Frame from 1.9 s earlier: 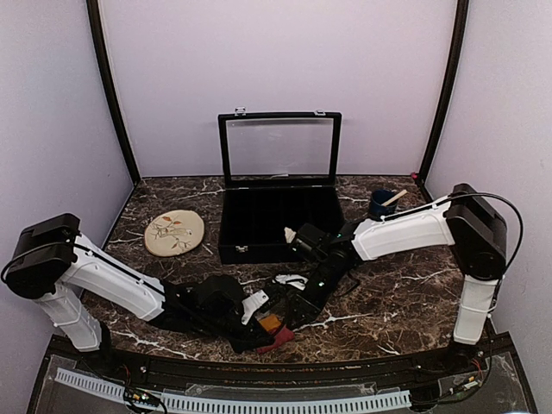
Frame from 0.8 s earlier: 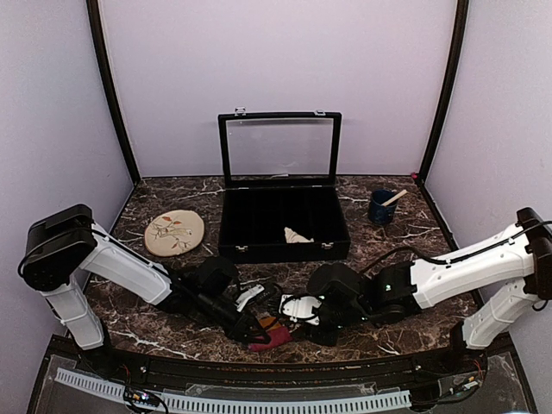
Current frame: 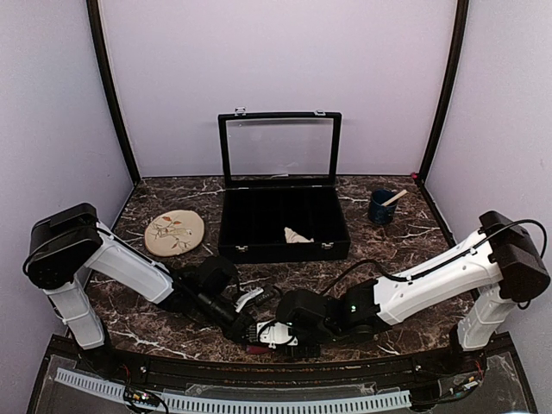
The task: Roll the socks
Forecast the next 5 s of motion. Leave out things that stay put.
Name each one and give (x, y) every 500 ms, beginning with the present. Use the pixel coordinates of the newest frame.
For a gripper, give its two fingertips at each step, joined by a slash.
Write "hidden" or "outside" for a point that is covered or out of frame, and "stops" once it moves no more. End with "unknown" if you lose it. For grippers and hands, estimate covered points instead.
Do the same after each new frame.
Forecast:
magenta, purple and orange sock: (264, 336) (263, 336) (262, 336) (258, 336) (252, 333) (250, 332) (251, 332) (254, 333) (259, 334) hidden hidden
robot's left gripper: (263, 345)/(264, 346) (263, 345)/(264, 347) (262, 345)/(263, 346) (253, 338)/(259, 342) (235, 330)/(244, 336) (216, 315)/(226, 322) (217, 320)/(226, 330) (238, 333)/(247, 351) (244, 333)/(251, 353) (247, 333)/(253, 352) (255, 335)/(259, 349)
robot's right gripper: (279, 348)/(279, 329) (278, 351)/(277, 335) (276, 347)/(276, 344) (272, 344)/(272, 342) (265, 338)/(265, 337) (264, 340)/(264, 339) (263, 339)/(263, 338) (263, 339)/(264, 339) (266, 341)/(267, 341) (268, 342)/(268, 341) (271, 342)/(271, 342)

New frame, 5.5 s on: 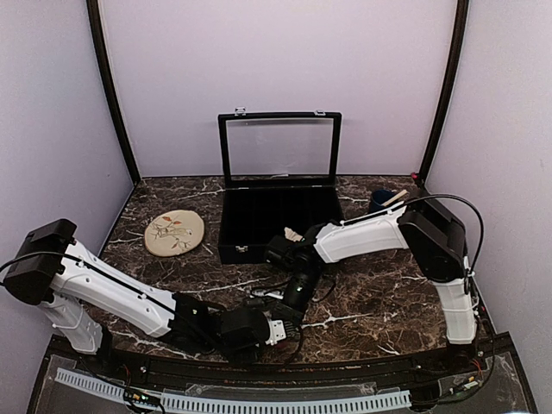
magenta, purple and orange sock: hidden hidden (284, 330) (282, 330) (281, 331) (280, 332) (278, 334) (276, 335) (273, 335) (269, 335) (266, 334)
robot's left gripper: (261, 339)/(262, 344) (269, 337)/(271, 341) (275, 338)/(277, 341) (275, 335)/(277, 338) (275, 334)/(276, 336) (274, 337)/(275, 339) (273, 339)/(274, 340) (273, 339)/(274, 340) (272, 340)/(273, 341) (270, 340)/(271, 340) (259, 329)/(263, 332)
robot's right gripper: (275, 341)/(275, 340) (282, 338)/(286, 334) (295, 326)/(299, 323) (303, 312)/(310, 307) (311, 302)/(318, 293) (303, 322)/(309, 308) (293, 338)/(297, 320) (289, 345)/(291, 326) (282, 348)/(283, 330) (279, 344)/(280, 338) (274, 340)/(275, 335)

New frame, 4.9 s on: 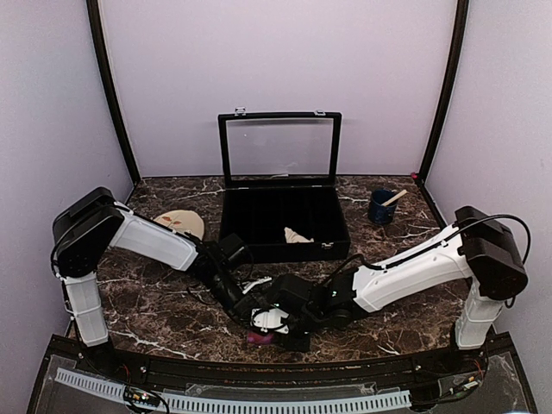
magenta, purple and orange sock: (267, 335) (273, 328) (282, 317) (285, 255) (303, 242) (321, 228) (326, 228) (327, 231) stops
robot's left gripper: (261, 331)/(264, 333) (249, 318)/(256, 322) (233, 284)/(245, 288) (206, 248)/(222, 251) (199, 243)/(215, 245) (193, 242)/(210, 244) (195, 244)/(212, 248) (197, 244)/(213, 247) (198, 244)/(215, 247) stops
robot's right gripper: (274, 341)/(275, 336) (275, 334)/(277, 329) (294, 326)/(296, 321) (291, 260)/(295, 256) (304, 199)/(308, 196) (327, 215)/(331, 213) (332, 236)/(336, 233) (332, 240)/(335, 238) (331, 242)/(335, 240) (325, 241)/(337, 235) (327, 233)/(341, 226)

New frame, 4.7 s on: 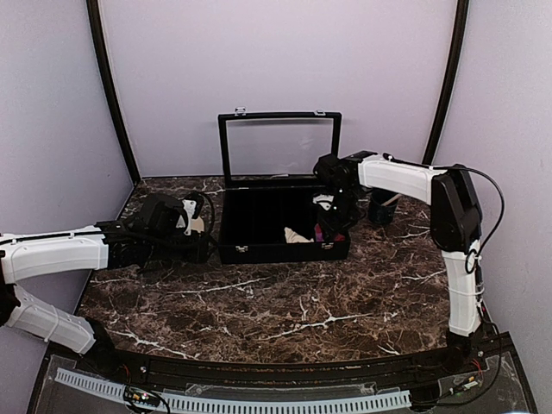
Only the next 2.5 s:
robot's left gripper: (201, 242)/(217, 245) (201, 243)/(217, 245) (200, 242)/(216, 245) (198, 240)/(214, 242) (192, 217)/(209, 218) (134, 182)/(153, 178)
robot's right gripper: (326, 239)/(339, 233) (328, 228)/(340, 222) (332, 225)/(333, 225) (328, 241)/(332, 239) (324, 191)/(336, 187) (392, 181)/(424, 183)

